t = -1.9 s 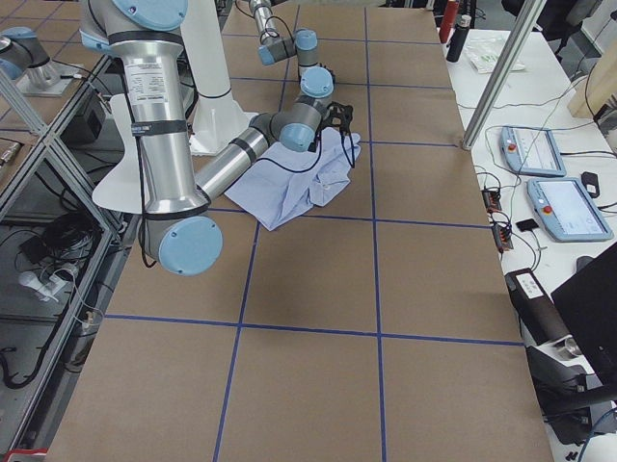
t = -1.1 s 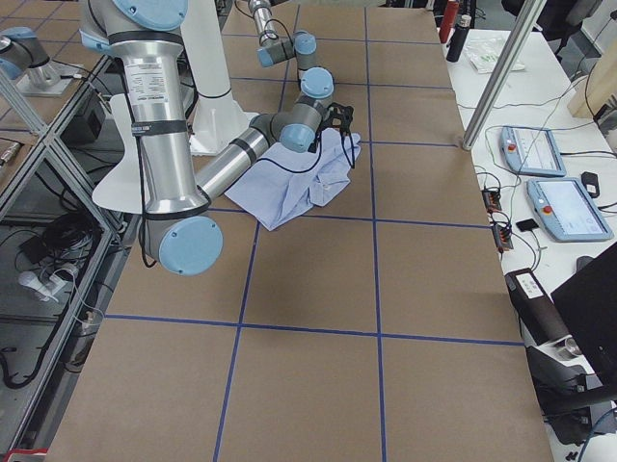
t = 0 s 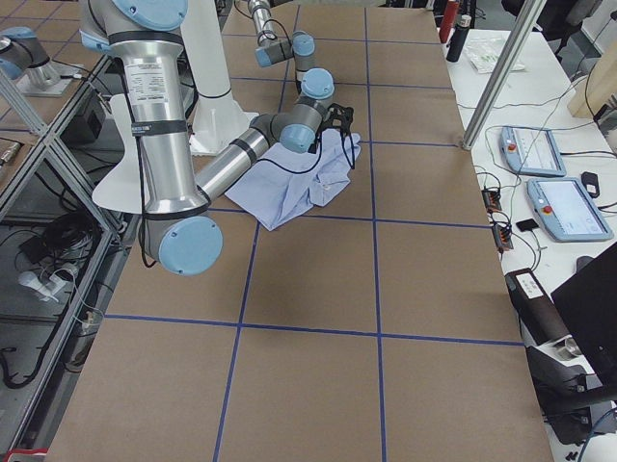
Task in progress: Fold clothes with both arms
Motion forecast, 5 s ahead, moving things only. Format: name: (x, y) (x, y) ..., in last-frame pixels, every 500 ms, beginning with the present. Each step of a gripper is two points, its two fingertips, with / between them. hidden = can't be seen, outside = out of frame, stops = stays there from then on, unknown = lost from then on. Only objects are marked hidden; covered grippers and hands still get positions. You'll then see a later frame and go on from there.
light blue shirt: (294, 168) (296, 168) (297, 167) (301, 166) (318, 160) (335, 154) (349, 149) (359, 147) stops
robot's left gripper: (307, 117)/(311, 123) (308, 120)/(309, 121) (310, 120)/(310, 120) (325, 114)/(325, 114) (351, 110)/(351, 110) (376, 112)/(376, 112) (395, 113)/(395, 113) (411, 106)/(411, 106) (414, 105)/(416, 106) (410, 100)/(416, 104) (392, 90)/(397, 95)
robot's right gripper: (321, 126)/(315, 150) (321, 128)/(315, 152) (322, 130)/(316, 153) (325, 131)/(319, 155) (329, 131)/(322, 154) (332, 133)/(326, 156) (334, 132)/(328, 155) (334, 132)/(328, 155) (335, 132)/(329, 156) (337, 130)/(334, 153) (346, 125)/(346, 147)

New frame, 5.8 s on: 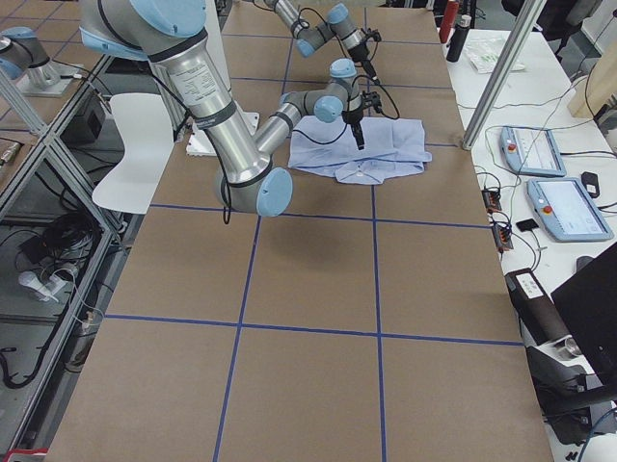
robot's left gripper: (375, 80)/(378, 85) (373, 82)/(376, 87) (370, 85)/(373, 89) (367, 89)/(370, 92) (365, 90)/(369, 93) (364, 91)/(368, 94) (363, 91)/(367, 94) (363, 88)/(366, 91) (363, 87)/(366, 89) stops
robot's right gripper: (355, 133)/(361, 149) (354, 141)/(360, 155) (351, 147)/(357, 159) (350, 151)/(357, 163) (351, 155)/(359, 166) (351, 161)/(359, 172) (353, 170)/(360, 181) (354, 174)/(363, 185) (356, 162)/(366, 174) (363, 158)/(373, 171) (374, 162)/(384, 174)

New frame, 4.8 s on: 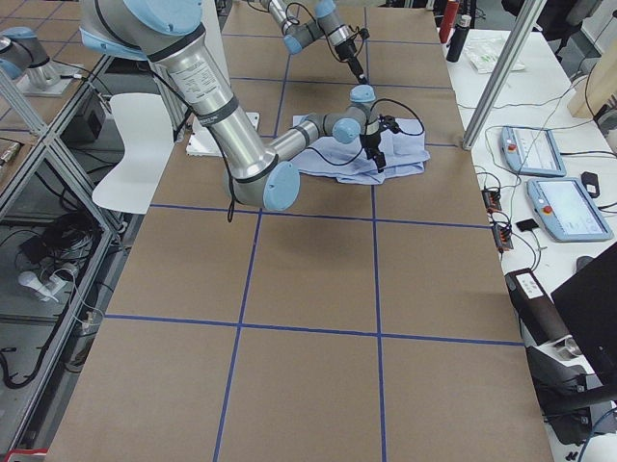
robot's left gripper: (362, 83)/(365, 85) (362, 83)/(365, 84) (362, 83)/(365, 84) (360, 83)/(362, 84) (337, 97)/(342, 98) (314, 105)/(319, 108) (303, 111)/(308, 115) (295, 117)/(298, 121) stops
robot's right gripper: (370, 159)/(380, 172) (382, 168)/(393, 180) (390, 184)/(402, 196) (390, 176)/(402, 190) (373, 162)/(383, 179) (355, 152)/(360, 171) (346, 144)/(349, 164) stops

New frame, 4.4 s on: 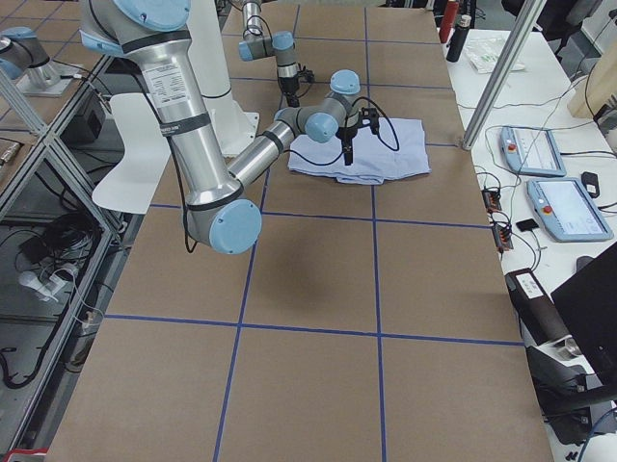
robot's right gripper: (345, 144)/(348, 164) (344, 145)/(348, 165) (345, 146)/(347, 166) (344, 146)/(347, 166) (342, 147)/(344, 166) (332, 141)/(328, 160) (317, 138)/(308, 155) (303, 143)/(292, 158) (302, 151)/(291, 164) (302, 155)/(291, 167) (300, 155)/(289, 168)

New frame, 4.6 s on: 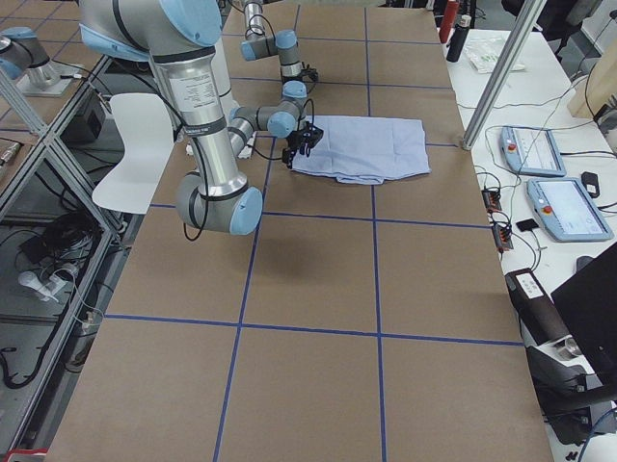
light blue shirt: (359, 149) (359, 149) (359, 149) (359, 149) (359, 149) (359, 149) (360, 149) (360, 149) (356, 148) (349, 145) (330, 141)
robot's left gripper: (300, 119)/(300, 119) (300, 119)/(300, 119) (300, 119)/(300, 119) (300, 119)/(300, 119) (300, 119)/(300, 119) (301, 119)/(301, 119) (301, 119)/(301, 119) (302, 119)/(302, 119) (300, 115)/(300, 115) (290, 105)/(291, 105) (276, 96)/(276, 96)
robot's right gripper: (301, 155)/(290, 168) (300, 156)/(288, 168) (299, 157)/(288, 170) (299, 158)/(287, 170) (298, 159)/(287, 171) (297, 161)/(288, 170) (295, 162)/(292, 166) (296, 159)/(295, 160) (295, 157)/(295, 157) (286, 150)/(286, 151) (267, 133)/(266, 134)

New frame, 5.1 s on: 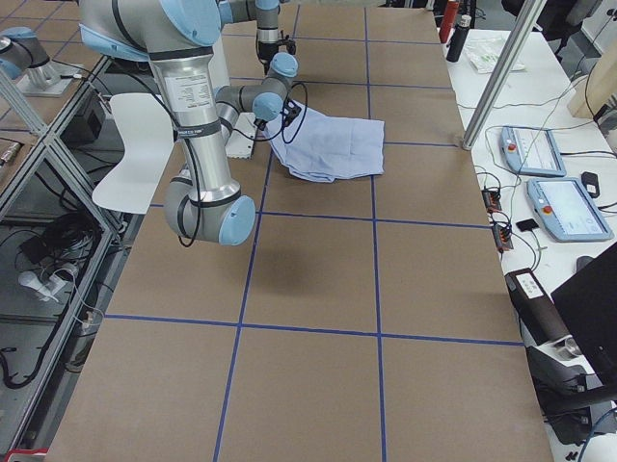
light blue shirt: (325, 141) (306, 137) (288, 133) (285, 131) (289, 132) (292, 133) (293, 135) (294, 136) (296, 136) stops
robot's left gripper: (271, 94)/(271, 94) (251, 76)/(251, 76) (239, 62)/(239, 62) (250, 53)/(250, 53) (262, 67)/(262, 67) (277, 74)/(278, 74) (296, 81)/(296, 81) (310, 91)/(310, 91) (318, 94)/(318, 94) (324, 101)/(324, 101) (328, 100)/(328, 100)
robot's right gripper: (262, 129)/(261, 129) (245, 116)/(244, 117) (236, 100)/(235, 101) (247, 104)/(247, 104) (272, 106)/(272, 107) (289, 117)/(289, 118) (297, 123)/(296, 123) (307, 126)/(307, 127) (316, 135)/(315, 135) (320, 137)/(320, 137) (324, 138)/(321, 141)

